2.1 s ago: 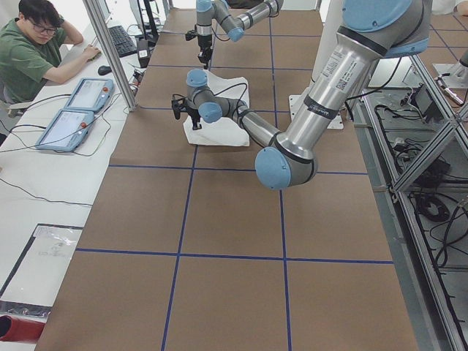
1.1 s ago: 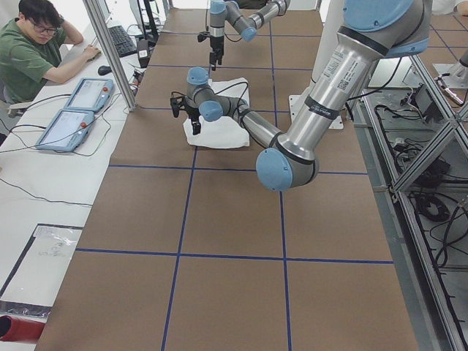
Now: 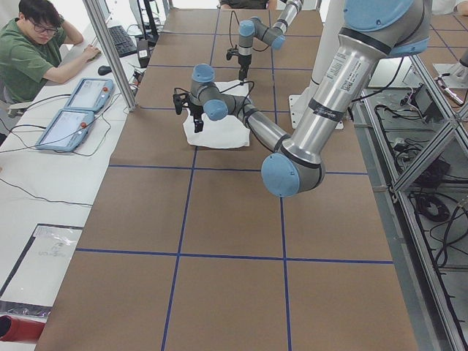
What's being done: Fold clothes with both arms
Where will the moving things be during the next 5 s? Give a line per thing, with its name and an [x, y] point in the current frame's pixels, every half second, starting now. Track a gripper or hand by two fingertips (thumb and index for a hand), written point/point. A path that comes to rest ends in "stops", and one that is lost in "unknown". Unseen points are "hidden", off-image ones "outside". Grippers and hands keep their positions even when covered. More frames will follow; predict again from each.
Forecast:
white cloth: [217, 114] [217, 114] [224, 104] [237, 95] [253, 86] [257, 86] [259, 86] stops
robot's left gripper: [196, 132]/[193, 116] [195, 132]/[191, 117] [194, 131]/[191, 116] [196, 128]/[192, 112] [195, 127]/[191, 112] [194, 126]/[191, 111] [201, 124]/[198, 109] [237, 117]/[233, 102] [266, 117]/[259, 104] stops
robot's right gripper: [242, 85]/[245, 78] [243, 83]/[243, 82] [245, 74]/[245, 74] [255, 64]/[255, 64] [283, 63]/[283, 63] [301, 67]/[301, 67] [286, 71]/[288, 66] [256, 59]/[260, 55] [245, 52]/[250, 50] stops

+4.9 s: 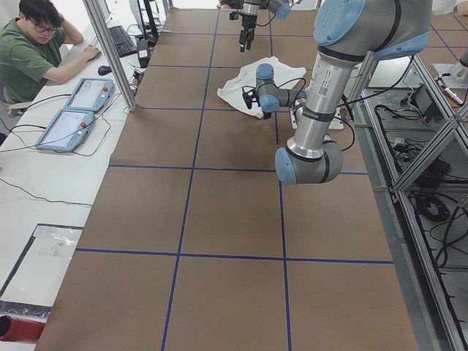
white cloth: [261, 86] [261, 86] [260, 87] [252, 91] [239, 98] [229, 102] [220, 105] [212, 108] stops
robot's left gripper: [265, 118]/[260, 107] [263, 118]/[260, 109] [258, 113]/[258, 113] [241, 114]/[241, 113] [217, 122]/[217, 121] [188, 124]/[188, 124] [170, 118]/[170, 117] [165, 121]/[165, 116] [163, 130]/[164, 115] [178, 135]/[180, 119] [198, 127]/[201, 110]
robot's right gripper: [243, 53]/[248, 50] [242, 53]/[248, 50] [242, 52]/[247, 50] [242, 52]/[247, 50] [242, 52]/[247, 50] [242, 53]/[248, 50] [242, 53]/[247, 50] [241, 53]/[247, 51] [235, 58]/[239, 53] [225, 68]/[228, 59] [217, 88]/[218, 77]

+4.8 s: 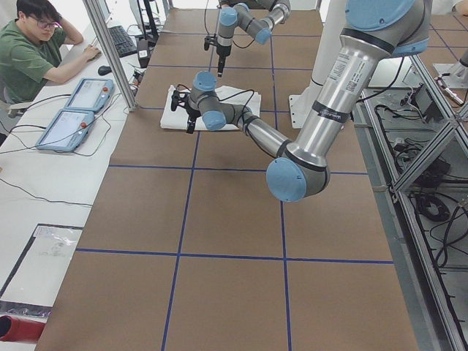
robot's left gripper: [191, 131]/[194, 114] [202, 124]/[205, 107] [203, 125]/[206, 108] stops
robot's right gripper: [219, 79]/[221, 69] [220, 96]/[220, 84] [225, 100]/[225, 88] [227, 101]/[226, 89] [227, 101]/[227, 89] [227, 99]/[226, 87] [226, 96]/[226, 84] [230, 87]/[229, 75] [233, 81]/[231, 69] [241, 85]/[237, 74] [251, 94]/[246, 83]

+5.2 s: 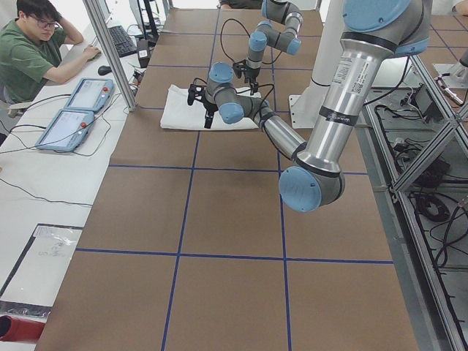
robot's right gripper: [252, 96]/[247, 85] [254, 99]/[248, 88] [255, 100]/[249, 89] [253, 100]/[248, 88] [252, 98]/[247, 86] [249, 93]/[244, 81] [247, 80]/[243, 68] [239, 83]/[235, 71] [233, 96]/[229, 85] stops

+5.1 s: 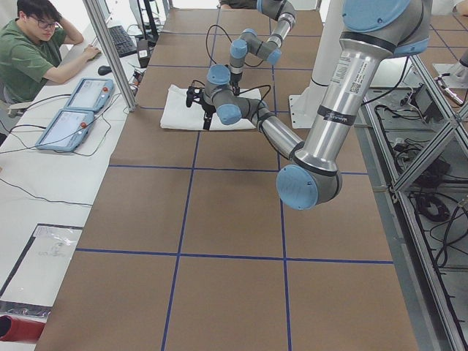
human hand on the left: [53, 20]/[48, 13] [53, 20]/[48, 13] [53, 20]/[48, 13] [53, 20]/[48, 13] [53, 20]/[48, 13] [53, 20]/[48, 13] [53, 20]/[48, 13] [52, 20]/[46, 13] [50, 19]/[44, 12] [47, 20]/[41, 11] [43, 21]/[38, 11]
robot's left gripper: [205, 129]/[208, 112] [205, 129]/[207, 113] [205, 129]/[208, 112] [207, 128]/[209, 112] [232, 127]/[230, 111] [255, 127]/[250, 113] [258, 128]/[254, 115] [257, 127]/[254, 117] [253, 122]/[253, 122] stops
robot's right gripper: [235, 98]/[231, 86] [232, 95]/[229, 83] [232, 87]/[229, 76] [232, 80]/[229, 69] [236, 72]/[233, 63] [239, 69]/[236, 61] [239, 70]/[237, 62] [239, 70]/[237, 62] [242, 74]/[242, 66] [251, 85]/[255, 77] [251, 94]/[258, 85]

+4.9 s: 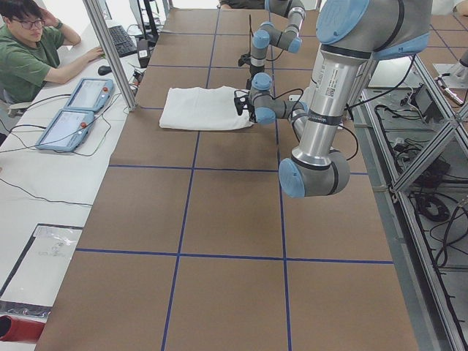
white cloth: [209, 109] [209, 109] [209, 109] [209, 109] [209, 109] [210, 108] [210, 108] [212, 107] [218, 106] [224, 105] [241, 106]
human hand on the left: [43, 21]/[38, 11] [43, 20]/[39, 10] [45, 23]/[43, 14] [49, 29]/[48, 22] [52, 35]/[53, 29] [51, 37]/[51, 32] [50, 40]/[47, 35] [48, 41]/[45, 37] [47, 40]/[45, 35] [47, 38]/[45, 33] [44, 35]/[43, 28]
robot's left gripper: [251, 120]/[250, 120] [250, 117]/[249, 117] [249, 117]/[249, 116] [249, 117]/[249, 116] [248, 117]/[248, 116] [248, 117]/[248, 116] [248, 117]/[248, 116] [248, 117]/[248, 116] [248, 116]/[248, 115] [263, 107]/[263, 106] [287, 98]/[287, 98]
robot's right gripper: [250, 93]/[258, 85] [253, 96]/[261, 88] [254, 98]/[262, 89] [255, 99]/[262, 90] [255, 99]/[262, 91] [256, 98]/[261, 92] [256, 98]/[261, 93] [258, 97]/[259, 96] [259, 95]/[260, 94] [271, 90]/[271, 89] [284, 79]/[285, 79]

